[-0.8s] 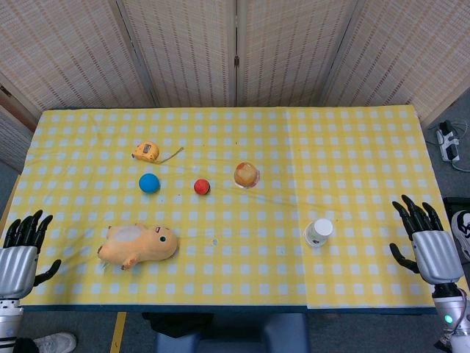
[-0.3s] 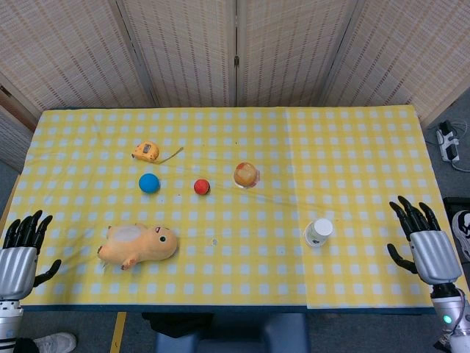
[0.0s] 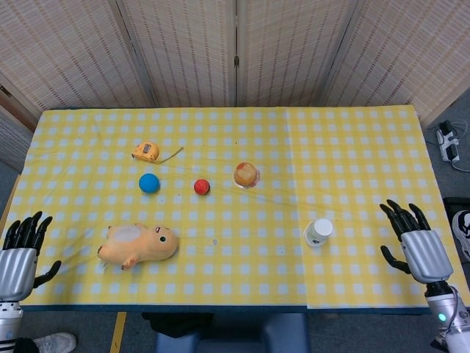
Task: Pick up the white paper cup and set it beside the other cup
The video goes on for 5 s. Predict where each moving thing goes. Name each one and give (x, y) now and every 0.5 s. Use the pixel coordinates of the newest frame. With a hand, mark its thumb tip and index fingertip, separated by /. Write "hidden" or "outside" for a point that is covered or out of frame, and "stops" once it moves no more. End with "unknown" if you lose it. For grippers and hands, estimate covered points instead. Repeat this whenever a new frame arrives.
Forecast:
white paper cup: (319, 232) (319, 232) (319, 232) (319, 232) (319, 232) (319, 232) (319, 227) (314, 224) (307, 228) (302, 231) (301, 231)
white paper cup: (318, 233) (318, 233) (318, 233) (318, 233) (318, 233) (318, 233) (318, 229) (312, 225) (306, 230) (301, 233) (300, 233)
left robot hand: (59, 263)/(51, 218) (59, 264)/(51, 219) (60, 264)/(52, 220) (60, 265)/(52, 221) (60, 265)/(53, 222) (61, 265)/(53, 222) (61, 265)/(54, 222) (62, 265)/(55, 221) (63, 266)/(57, 222) stops
right robot hand: (383, 247)/(381, 204) (355, 246)/(345, 207) (335, 243)/(320, 212) (330, 241)/(316, 213) (329, 239)/(316, 216) (329, 237)/(316, 217) (329, 234)/(317, 214) (327, 230)/(315, 210) (320, 233)/(309, 213) (315, 234)/(303, 215) (315, 234)/(303, 215)

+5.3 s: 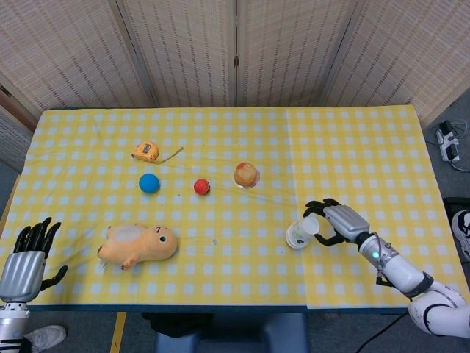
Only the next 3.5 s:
white paper cup: (303, 232) (309, 224) (308, 221) (303, 218) (283, 226) (275, 228) stops
right robot hand: (316, 235)/(304, 216) (322, 229)/(309, 210) (321, 227)/(308, 207) (319, 224)/(304, 203) (295, 229)/(281, 211) (286, 231)/(272, 214) (288, 232)/(274, 212) (291, 229)/(275, 199)

